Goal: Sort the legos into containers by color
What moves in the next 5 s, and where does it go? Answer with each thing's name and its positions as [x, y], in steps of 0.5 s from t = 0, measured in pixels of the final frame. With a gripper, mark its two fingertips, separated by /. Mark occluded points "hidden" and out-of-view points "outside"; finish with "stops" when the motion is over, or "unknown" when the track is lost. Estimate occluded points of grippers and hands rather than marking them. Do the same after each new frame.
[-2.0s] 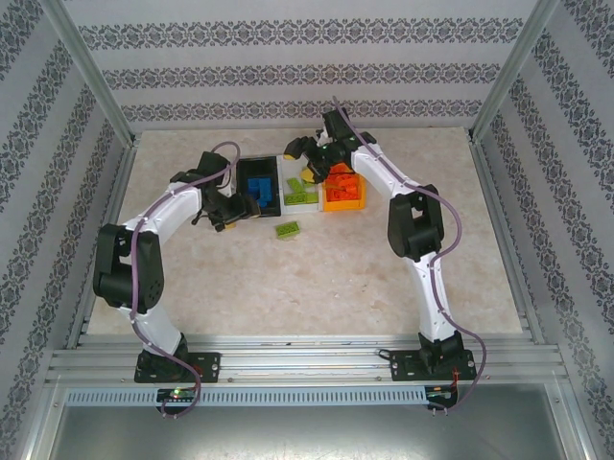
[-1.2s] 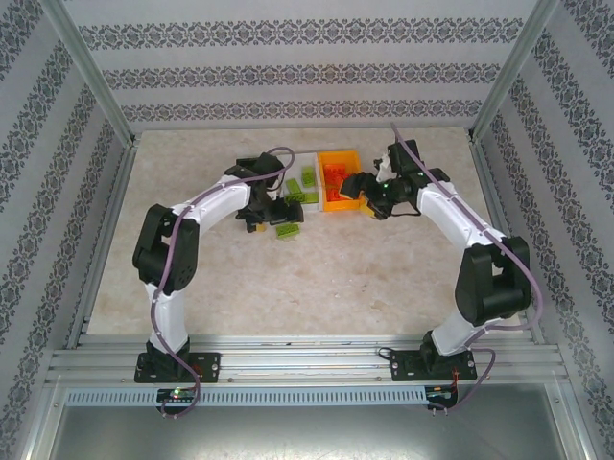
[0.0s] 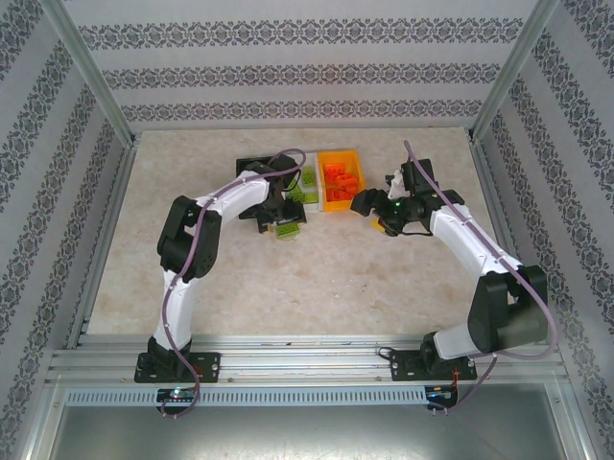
green lego brick: [287, 230] [290, 230] [290, 234] [286, 224] [294, 197] [301, 172] [297, 170] [298, 172] [302, 171] [301, 172] [296, 172]
robot's left gripper: [272, 231]/[298, 225] [278, 229]/[303, 227] [281, 240]/[301, 237] [281, 230]/[301, 227] [292, 196]/[313, 193] [297, 174]/[317, 172] [292, 173]/[311, 170] [294, 177]/[311, 171] [300, 174]/[314, 162] [300, 178]/[308, 162] [297, 178]/[308, 150]
robot's right gripper: [352, 209]/[370, 223] [353, 211]/[370, 225] [352, 212]/[370, 226] [352, 213]/[370, 227] [358, 235]/[379, 248] [361, 251]/[383, 264] [361, 257]/[383, 270] [359, 259]/[381, 271] [358, 259]/[380, 271] stops

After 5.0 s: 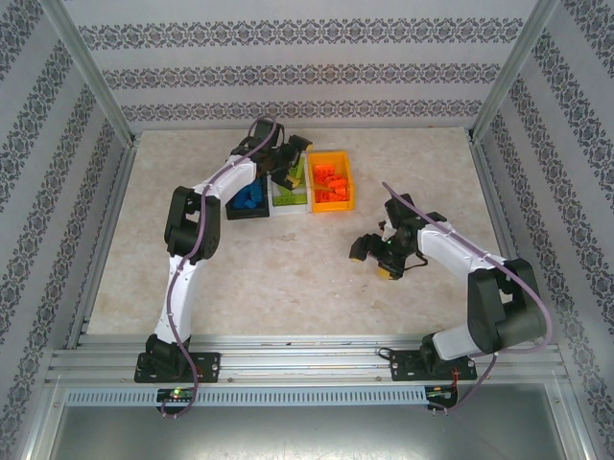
robot's left gripper: [297, 178]/[308, 150] [293, 178]/[307, 150] [291, 153]/[309, 125] [257, 130]/[290, 113] [229, 156]/[264, 156] [210, 160]/[246, 160] [210, 168]/[245, 166] [175, 202]/[210, 194] [161, 223]/[194, 215] [169, 218]/[202, 213] [174, 223]/[207, 220]
robot's right gripper: [353, 260]/[376, 273] [348, 258]/[372, 270] [343, 253]/[368, 264] [334, 238]/[360, 249] [335, 183]/[363, 194] [363, 173]/[396, 166] [416, 184]/[452, 187] [404, 208]/[436, 211] [402, 205]/[434, 208] [401, 203]/[432, 204] [396, 206]/[428, 205]

